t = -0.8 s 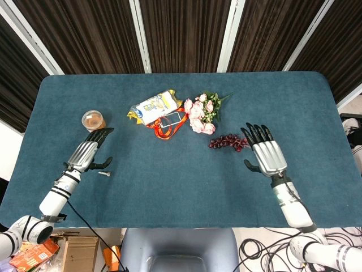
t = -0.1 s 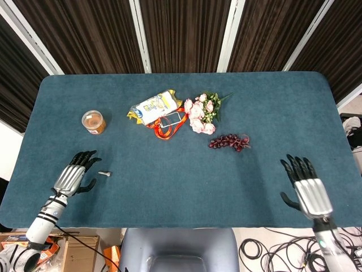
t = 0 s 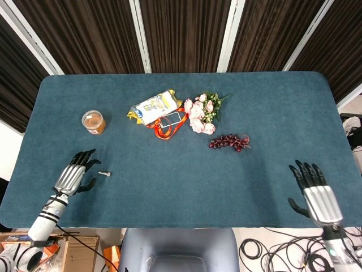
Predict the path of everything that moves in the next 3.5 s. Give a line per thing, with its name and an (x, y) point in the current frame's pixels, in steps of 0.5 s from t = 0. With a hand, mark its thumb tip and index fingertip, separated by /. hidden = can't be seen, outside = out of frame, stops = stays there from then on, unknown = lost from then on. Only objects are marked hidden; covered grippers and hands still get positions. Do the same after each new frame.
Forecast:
small silver bolt: (105, 173) (105, 173) (105, 174) (105, 175) (107, 176) (113, 176) (116, 177) (118, 177)
left robot hand: (95, 178)/(101, 163) (96, 178)/(101, 168) (98, 177)/(101, 172) (99, 177)/(101, 173) (101, 177)/(102, 173) (106, 177)/(108, 173) (111, 177)/(115, 169) (113, 177)/(119, 167)
right robot hand: (290, 199)/(290, 166) (293, 203)/(293, 169) (296, 204)/(297, 171) (298, 204)/(299, 171) stops

